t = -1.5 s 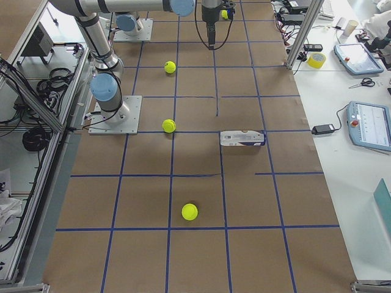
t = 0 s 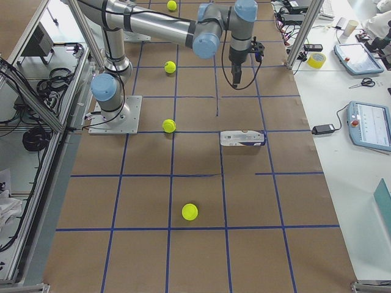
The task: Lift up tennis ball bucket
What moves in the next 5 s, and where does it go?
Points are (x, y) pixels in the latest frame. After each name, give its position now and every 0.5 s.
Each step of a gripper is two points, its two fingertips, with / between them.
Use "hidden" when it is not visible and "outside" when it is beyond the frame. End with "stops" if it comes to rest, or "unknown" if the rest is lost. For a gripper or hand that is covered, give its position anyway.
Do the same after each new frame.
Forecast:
white and blue tennis ball can: (243, 139) (243, 139) (243, 139) (243, 139) (243, 139) (244, 136) (244, 128) (240, 103) (235, 77) (229, 61) (222, 56)
robot's right gripper: (233, 73)/(234, 86) (249, 106)/(251, 121) (250, 126)/(252, 140) (244, 132)/(246, 147) (242, 133)/(244, 147) (241, 136)/(243, 147) (244, 128)/(246, 139) (242, 100)/(248, 108) (234, 71)/(243, 77) (224, 57)/(234, 59) (213, 52)/(223, 52)

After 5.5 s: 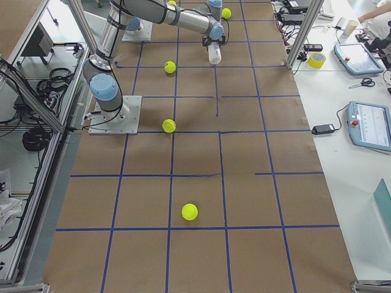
robot's left gripper: outside outside outside outside outside/(212, 3) (215, 18)/(217, 20) (218, 27)/(220, 28) (218, 33)/(221, 33) (217, 37)/(220, 36) stops
robot's right gripper: (208, 51)/(218, 50) (207, 51)/(221, 50) (214, 48)/(228, 47) (222, 42)/(237, 43) (223, 40)/(239, 46) (215, 36)/(228, 45) (216, 31)/(225, 42) stops

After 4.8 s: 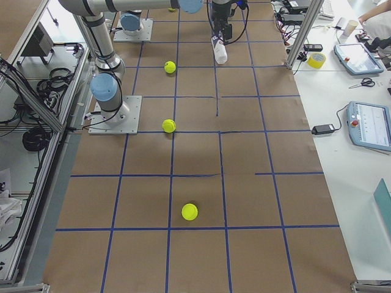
white and blue tennis ball can: (219, 49) (221, 48) (223, 47) (225, 45) (230, 39) (235, 30) (235, 32) (234, 34) stops
robot's left gripper: (217, 38)/(220, 38) (217, 40)/(219, 39) (221, 37)/(221, 37) (229, 34)/(229, 34) (232, 30)/(232, 30) (236, 24)/(236, 24) (238, 26)/(238, 26) (237, 30)/(237, 30) (235, 31)/(236, 34) (232, 18)/(234, 26) outside/(227, 6)

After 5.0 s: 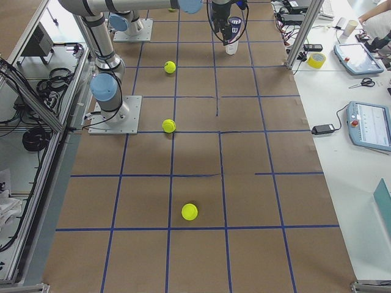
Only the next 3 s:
robot's left gripper: outside/(228, 8) outside outside stops

